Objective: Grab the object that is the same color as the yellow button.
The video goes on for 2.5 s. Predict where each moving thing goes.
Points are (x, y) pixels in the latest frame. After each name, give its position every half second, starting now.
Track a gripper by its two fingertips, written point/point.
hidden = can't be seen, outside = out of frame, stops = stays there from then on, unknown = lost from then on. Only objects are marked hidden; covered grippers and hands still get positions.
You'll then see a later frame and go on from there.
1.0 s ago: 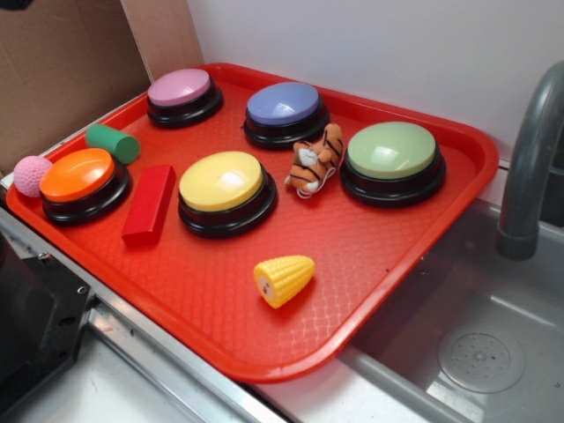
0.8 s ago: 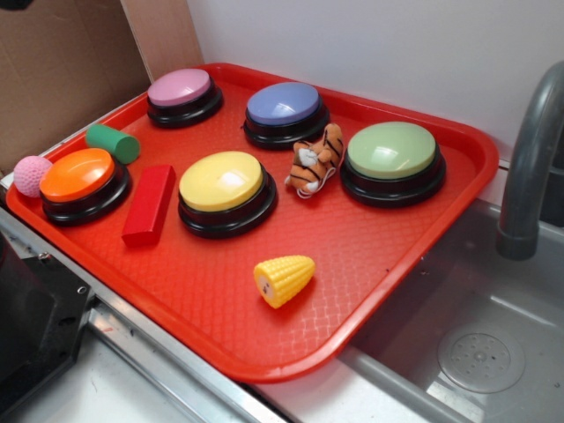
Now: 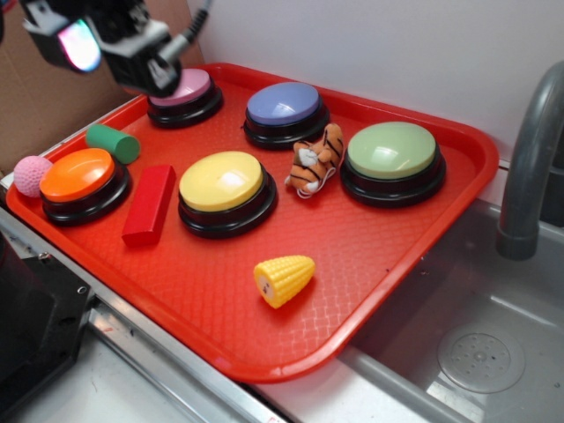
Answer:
yellow toy corn: (284, 279) (284, 279) (284, 279) (244, 231) (205, 183) (174, 145)
robot's right gripper: (104, 76)/(164, 92) (226, 199)/(284, 219) (270, 271)/(326, 301) (276, 285)/(323, 310) (248, 249)/(293, 267) (151, 125)/(193, 134)

